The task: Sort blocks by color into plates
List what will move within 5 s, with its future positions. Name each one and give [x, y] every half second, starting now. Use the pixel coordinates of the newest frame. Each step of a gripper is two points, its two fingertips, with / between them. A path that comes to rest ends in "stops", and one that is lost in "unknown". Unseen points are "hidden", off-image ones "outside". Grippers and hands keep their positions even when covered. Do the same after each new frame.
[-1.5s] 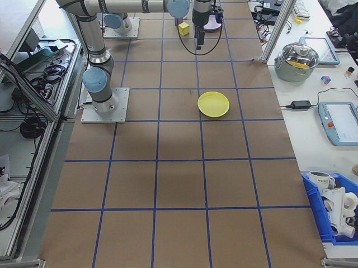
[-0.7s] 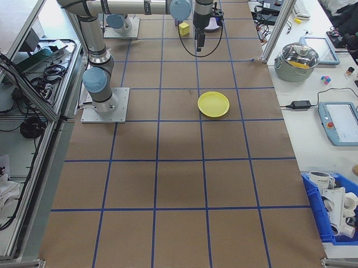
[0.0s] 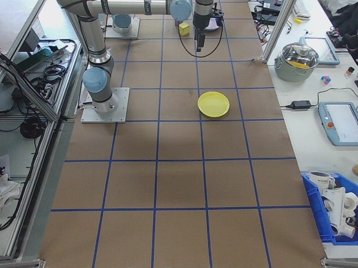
robot's left gripper: outside [181, 0]/[182, 7] [182, 9]/[184, 15] [181, 12]/[183, 19] [179, 19]/[179, 19] [179, 17]/[179, 17] [189, 1]/[189, 1] [208, 3]/[208, 3] [212, 9]/[212, 11] [212, 10]/[212, 16] [211, 7]/[211, 13]

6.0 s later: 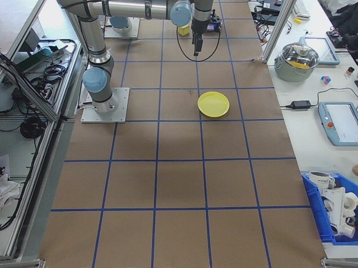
yellow block: [184, 29] [184, 29] [184, 29] [184, 29] [184, 29] [184, 29] [185, 27] [183, 38] [183, 53] [185, 60] [187, 64]
robot's left gripper: [198, 0]/[204, 7] [188, 13]/[194, 19] [186, 19]/[191, 26] [184, 23]/[189, 30] [184, 29]/[185, 31] [184, 30]/[184, 30] [186, 27]/[186, 27] [183, 40]/[183, 40] [183, 54]/[183, 56] [185, 54]/[184, 62] [186, 53]/[186, 61]
robot's right gripper: [194, 44]/[196, 55] [194, 45]/[195, 56] [193, 48]/[195, 58] [193, 48]/[195, 58] [193, 48]/[195, 58] [193, 48]/[195, 58] [193, 48]/[195, 58] [193, 48]/[195, 58] [193, 48]/[195, 58] [193, 51]/[195, 62] [197, 52]/[198, 63]

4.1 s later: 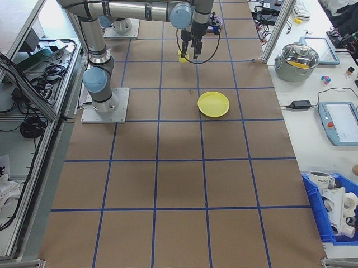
yellow block: [183, 56] [185, 61] [187, 65] stops
robot's left gripper: [184, 53]/[183, 59] [185, 54]/[185, 62] [187, 52]/[186, 59] [195, 34]/[194, 40] [203, 2]/[201, 10] outside outside outside outside stops
robot's right gripper: [193, 48]/[195, 58] [194, 52]/[196, 62] [197, 52]/[198, 62] [197, 50]/[199, 61] [196, 46]/[199, 58] [191, 48]/[196, 59] [189, 50]/[190, 60] [186, 54]/[186, 64] [184, 57]/[185, 67] [184, 59]/[184, 68] [187, 65]/[187, 65]

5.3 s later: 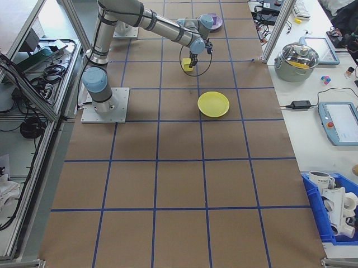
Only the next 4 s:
yellow block: [187, 65] [199, 63] [211, 70] [218, 82] [219, 90] [220, 99] stops
robot's right gripper: [191, 65]/[191, 65] [200, 60]/[200, 60] [216, 69]/[216, 69] [222, 85]/[222, 85] [218, 88]/[223, 97] [218, 88]/[224, 99] [217, 77]/[222, 88] [206, 54]/[209, 66] [198, 40]/[201, 51]

